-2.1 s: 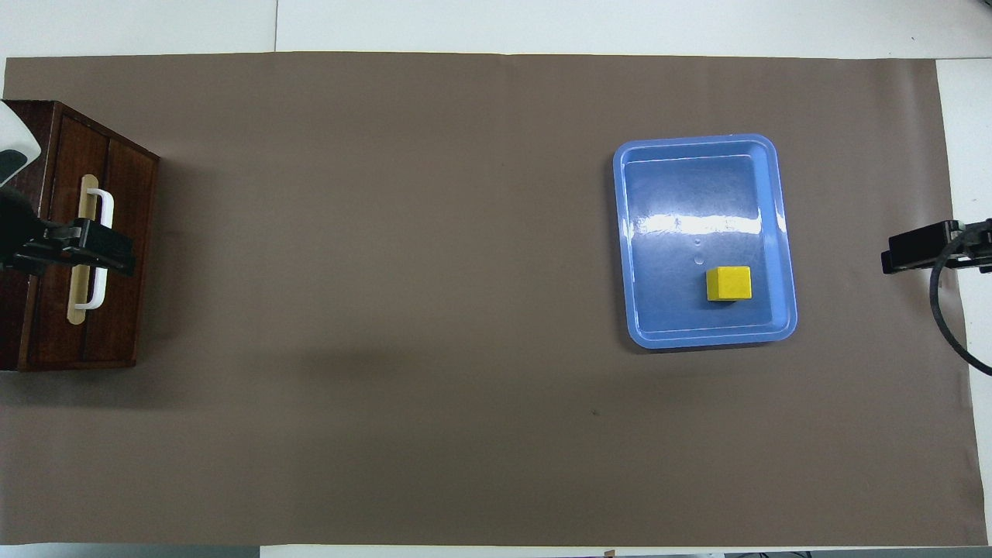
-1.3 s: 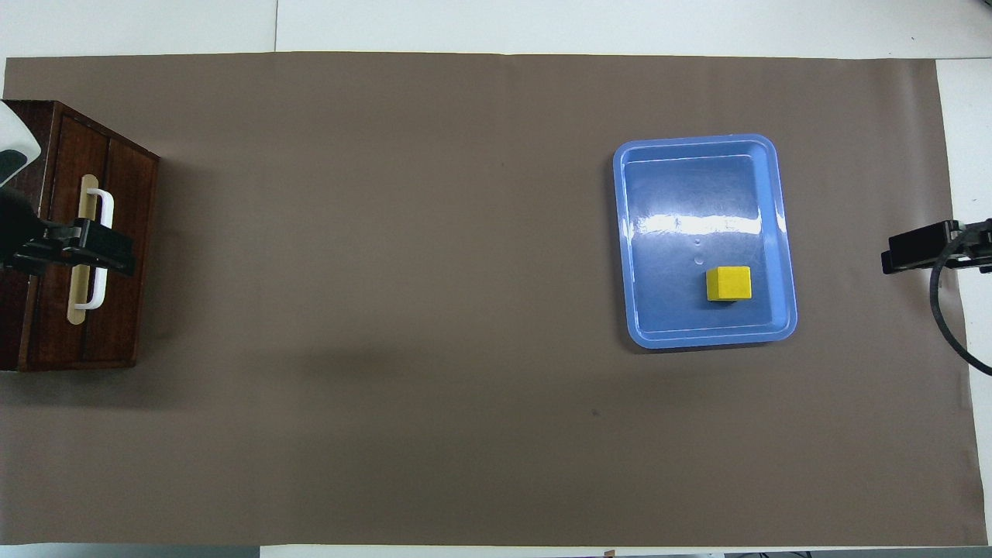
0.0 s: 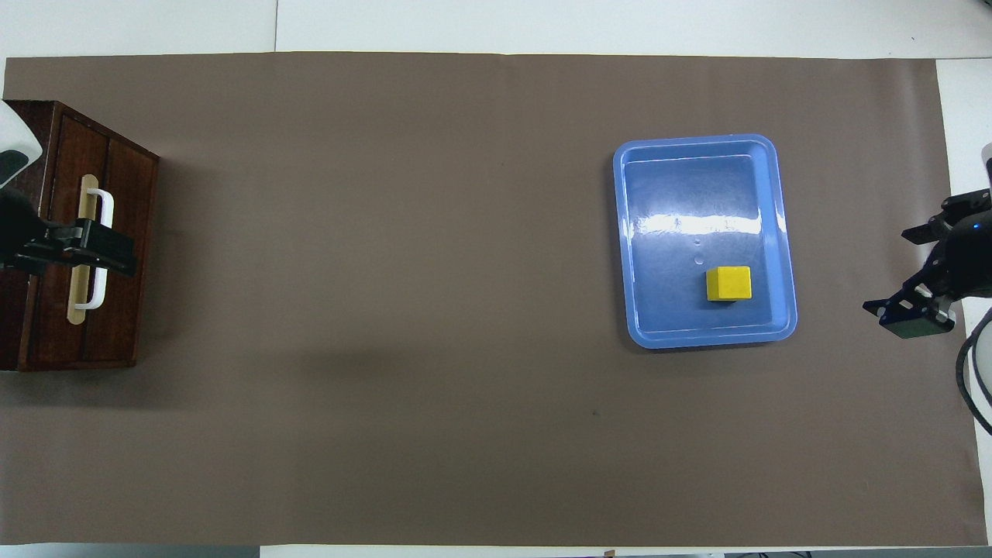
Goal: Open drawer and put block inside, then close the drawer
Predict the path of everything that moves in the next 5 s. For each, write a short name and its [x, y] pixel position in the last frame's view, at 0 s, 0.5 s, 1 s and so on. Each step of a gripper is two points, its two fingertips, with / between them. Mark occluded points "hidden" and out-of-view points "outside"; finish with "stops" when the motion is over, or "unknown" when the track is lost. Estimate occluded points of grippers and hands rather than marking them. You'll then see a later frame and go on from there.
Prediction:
wooden drawer with white handle: [65, 240] [65, 240] [65, 240] [65, 240] [65, 240] [65, 240] [65, 240] [101, 241] [122, 242] stops
robot's left gripper: [125, 266]/[39, 265] [118, 254]/[31, 254] [158, 231]/[72, 218] [196, 226]/[122, 203] [179, 233]/[107, 209] [157, 235]/[83, 223] [172, 238]/[101, 233] [256, 232]/[190, 233] [294, 235]/[230, 239] [284, 224]/[218, 231] [290, 180]/[231, 219]
robot's right gripper: [900, 240]/[867, 307] [824, 260]/[811, 323] [785, 252]/[778, 310] [763, 256]/[758, 314] [750, 264]/[748, 321] [748, 251]/[747, 308] [730, 257]/[735, 312] [735, 254]/[741, 309] [735, 257]/[740, 307] [735, 266]/[738, 298] [732, 257]/[735, 289]

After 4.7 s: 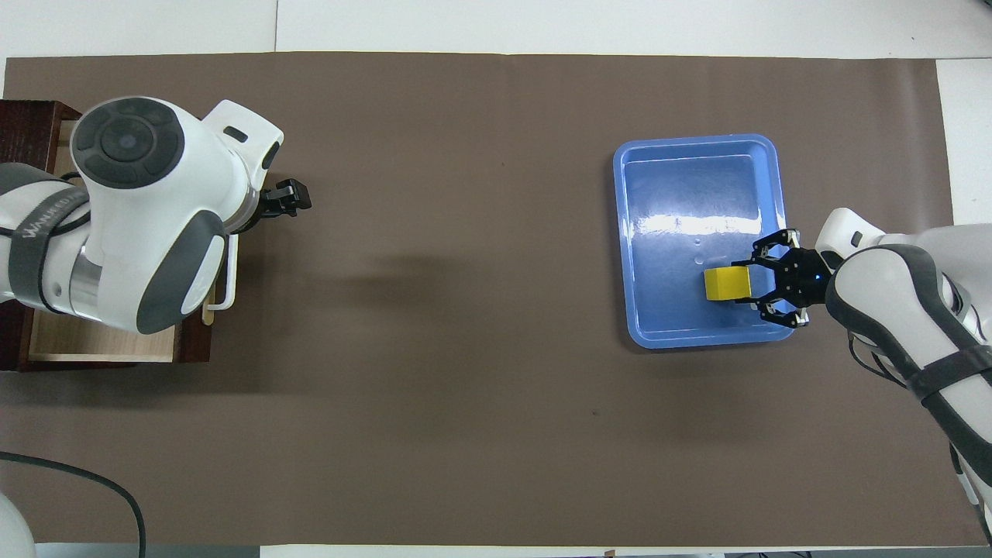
yellow block: [727, 284] [724, 268] [672, 252] [587, 252] [516, 265] [504, 265] [501, 264] [506, 260] [510, 257] [507, 257] [463, 239]
robot's left gripper: [287, 209]/[220, 225] [297, 171]/[251, 224] [320, 146]/[309, 215] [343, 153]/[349, 223] [381, 176]/[390, 242] [422, 202]/[428, 269] [462, 226]/[464, 293] [477, 232]/[478, 301] [493, 238]/[493, 299] [490, 241]/[491, 282] [472, 234]/[474, 274]
robot's right gripper: [734, 265]/[737, 297] [730, 250]/[734, 284] [698, 226]/[701, 263] [588, 230]/[589, 270] [520, 246]/[519, 288] [510, 242]/[510, 285] [513, 239]/[516, 281] [516, 237]/[518, 278] [515, 235]/[517, 277] [513, 236]/[515, 278] [509, 220]/[512, 294]

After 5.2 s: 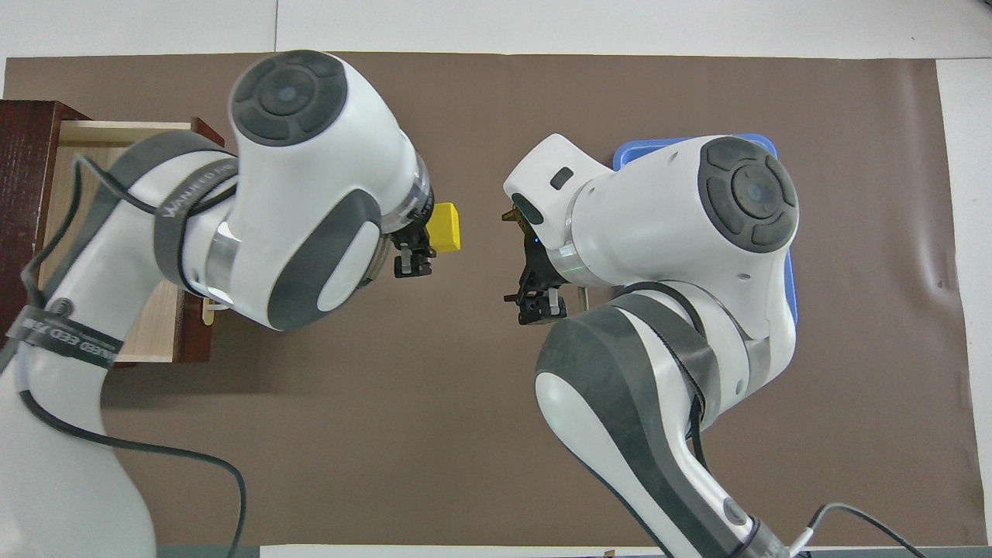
yellow block: [436, 228] [213, 179] [117, 209] [130, 221] [144, 232] [153, 240] [145, 240] [84, 238] hidden hidden hidden
wooden drawer with white handle: [126, 242] [126, 242] [126, 242] [126, 242] [126, 242] [126, 242] [119, 241] [92, 239] [68, 239] stops
robot's left gripper: [433, 215]/[436, 255] [203, 159]/[205, 203] [111, 191]/[109, 231] [128, 214]/[127, 250] [123, 206]/[121, 263] [205, 178]/[205, 243] [210, 190]/[211, 251] [144, 187]/[144, 248] [74, 188]/[72, 251] [51, 178]/[33, 244] [67, 209]/[3, 261]
robot's right gripper: [509, 219]/[512, 293] [531, 212]/[527, 285] [659, 169]/[628, 233] [742, 176]/[692, 223] [838, 213]/[772, 234] [936, 267]/[856, 270] [975, 272]/[889, 273] outside/[904, 267] outside/[903, 267] outside/[904, 270] outside/[902, 275]

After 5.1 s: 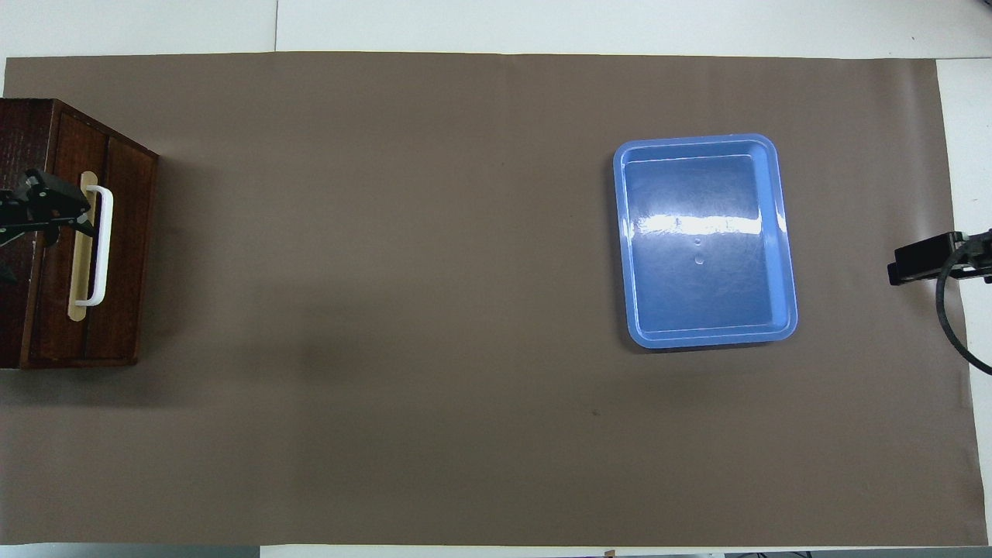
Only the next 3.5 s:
robot's left gripper: [80, 226]/[6, 271] [144, 260]/[62, 281] [126, 278]/[40, 292] [110, 279]/[24, 292] [85, 281]/outside [95, 281]/[9, 289] [116, 267]/[34, 275] [114, 258]/[32, 266]

